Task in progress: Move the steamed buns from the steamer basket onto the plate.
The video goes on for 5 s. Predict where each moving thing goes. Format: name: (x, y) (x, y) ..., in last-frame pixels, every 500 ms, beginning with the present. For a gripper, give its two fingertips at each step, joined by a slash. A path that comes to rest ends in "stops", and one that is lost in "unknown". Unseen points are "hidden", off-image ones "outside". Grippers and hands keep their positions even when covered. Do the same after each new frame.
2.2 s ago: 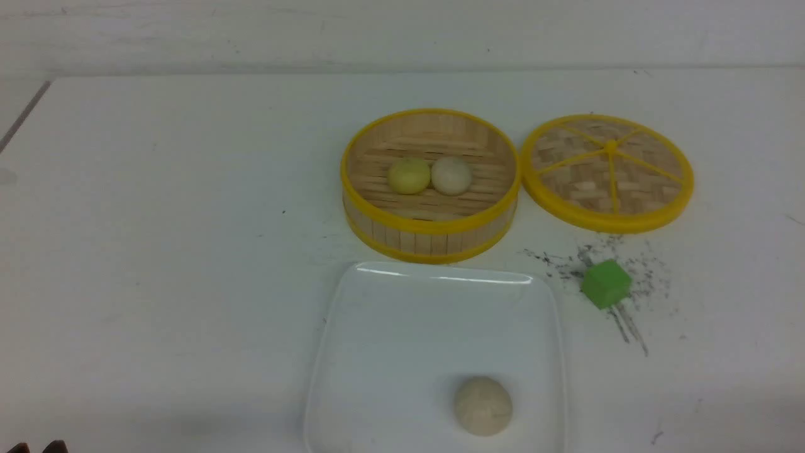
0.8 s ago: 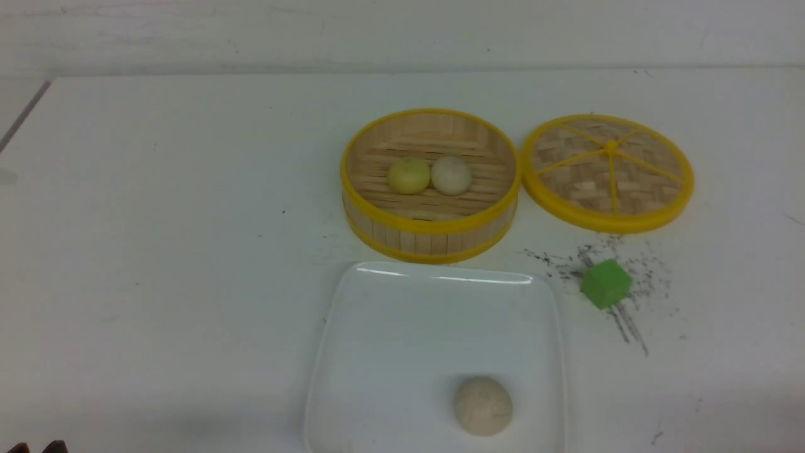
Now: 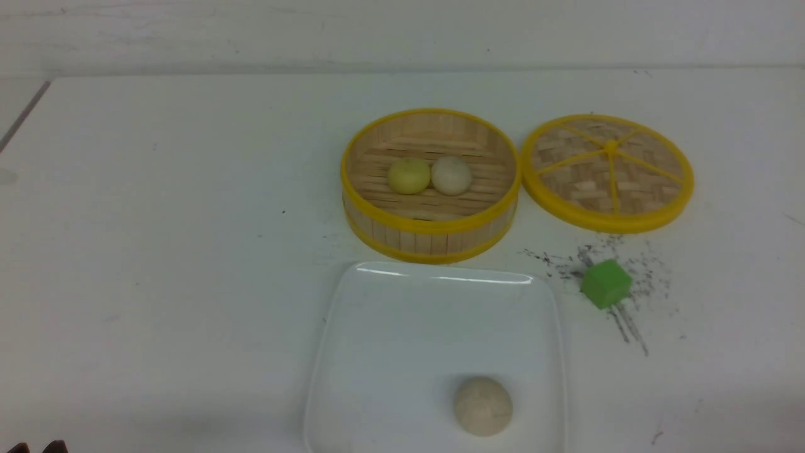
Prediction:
robot's left gripper: outside outside outside outside outside outside outside (25, 447)/(59, 445) outside/(16, 369) (35, 393)/(49, 378) (89, 428)/(117, 404)
robot's right gripper: outside outside outside outside outside outside outside outside outside (798, 409)/outside (785, 411)/(804, 398)

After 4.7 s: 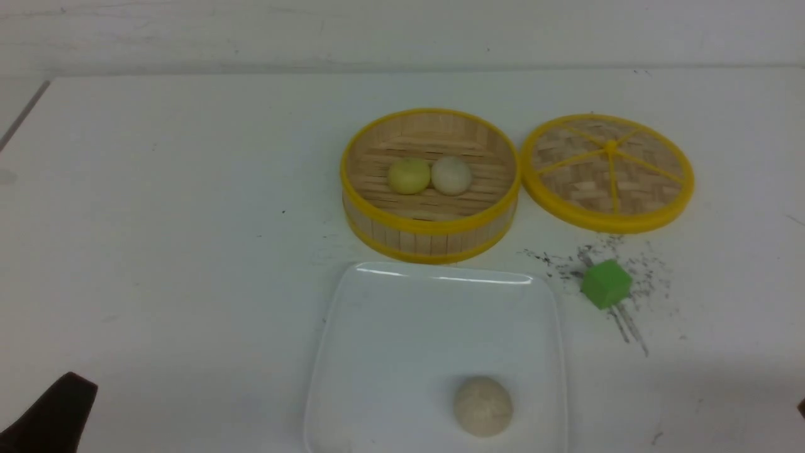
robot's left gripper: (53, 406)/(74, 385) (89, 418)/(125, 401) (77, 359)/(123, 349) (70, 249)/(122, 243) (52, 223)/(103, 226) (93, 240)/(137, 241) (103, 238)/(148, 242) (105, 240)/(150, 244) (108, 243)/(152, 248) stops
robot's right gripper: (804, 399)/outside (795, 410)/outside (772, 340)/outside (758, 184)/(795, 156) (731, 179)/(759, 143) (641, 177)/(661, 150) (539, 165)/(558, 142) (525, 144)/(541, 123) (467, 172)/(480, 147) (468, 179)/(482, 154) (454, 166)/(469, 141)

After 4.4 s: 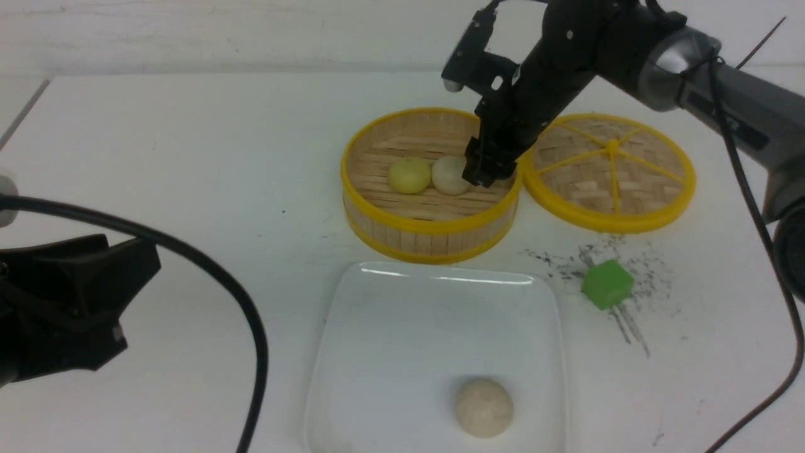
white steamed bun: (452, 175) (452, 174) (452, 174) (452, 174) (470, 153) (489, 132) (495, 212) (504, 320) (492, 342) (491, 353) (491, 357)
robot's left gripper: (110, 245)/(154, 251) (113, 247)/(157, 251) (109, 244)/(154, 249) (109, 244)/(153, 248) (109, 244)/(153, 248) (99, 235)/(144, 238) (98, 232)/(143, 236) (99, 229)/(143, 231) (99, 229)/(143, 231) (100, 230)/(144, 232) (109, 236)/(152, 238)
robot's right gripper: (469, 177)/(483, 151) (457, 165)/(472, 140) (445, 173)/(460, 149) (447, 181)/(457, 165) (465, 143)/(466, 141) (500, 124)/(501, 123) (513, 221)/(514, 220) (498, 319)/(498, 318) (491, 336)/(492, 334) (486, 357)/(500, 322) (496, 215)/(513, 176)

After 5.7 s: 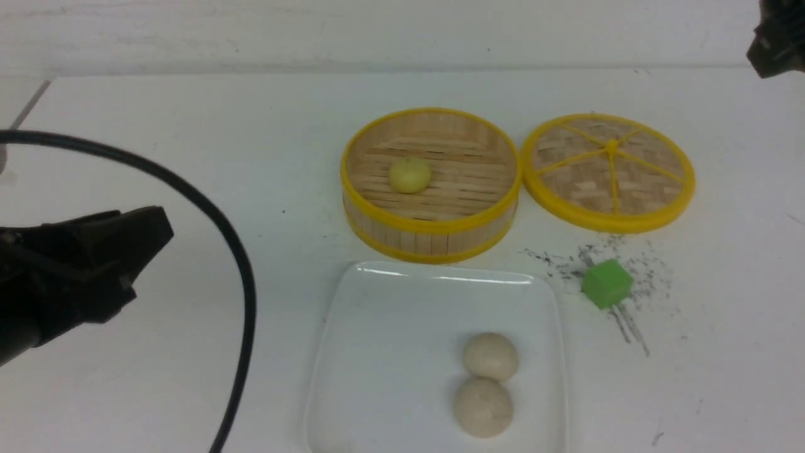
yellow steamed bun: (409, 175) (409, 175) (409, 175) (409, 175) (409, 175) (408, 175) (407, 175) (407, 175) (409, 175) (412, 154) (398, 130)
robot's left gripper: (125, 221)/(165, 219) (179, 167)/(213, 167) (221, 119)/(249, 119) (285, 109)/(304, 115) (389, 140)/(405, 153) (367, 177)/(384, 193) (379, 157)/(405, 180) (385, 142)/(411, 165) (395, 172)/(411, 186) (404, 160)/(406, 161) (391, 112)/(392, 114)
robot's right gripper: (760, 59)/outside outside outside outside outside outside outside outside outside outside outside

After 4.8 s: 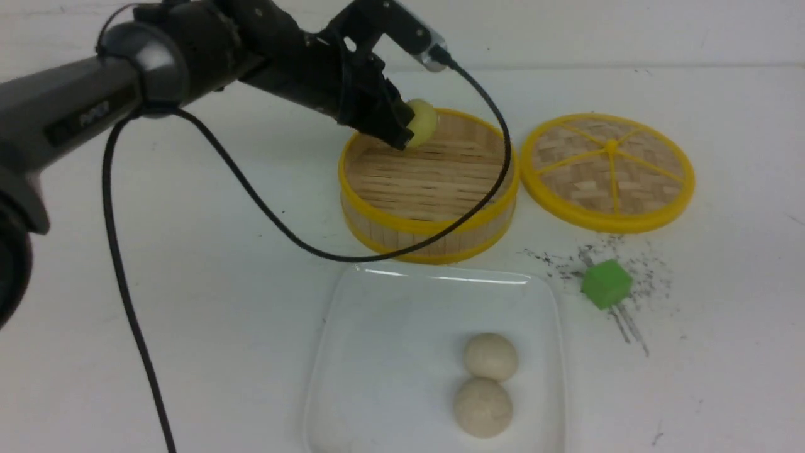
yellow steamed bun: (414, 122) (375, 143) (336, 164) (354, 249) (372, 335) (386, 364) (385, 377) (378, 383) stops
robot's left gripper: (407, 114)/(409, 115) (332, 122)/(333, 123) (331, 154)/(333, 155) (337, 313)/(339, 314) (370, 337)/(372, 338) (385, 344)/(387, 345) (375, 347)/(400, 362) (356, 193)/(382, 213) (204, 58)/(250, 80) outside outside

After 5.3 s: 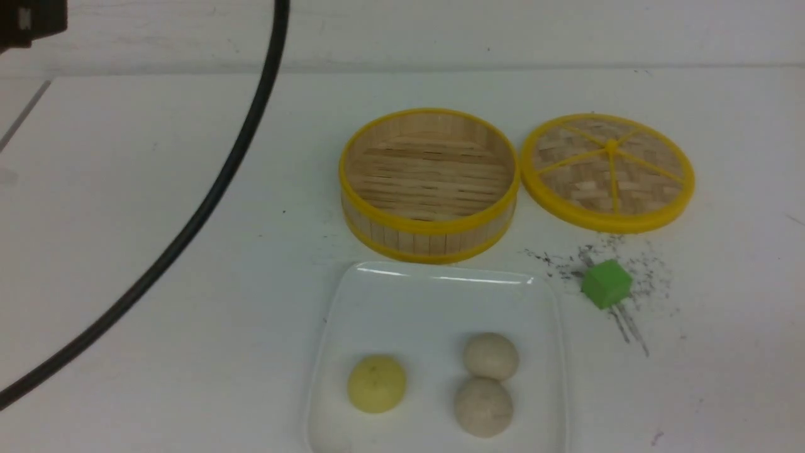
robot's left gripper: outside outside outside outside (29, 94)/(74, 106) (7, 233)/(46, 245) (70, 338)/(103, 347) (83, 346)/(115, 354) (72, 354)/(106, 364) (66, 408)/(99, 412) outside/(54, 451)

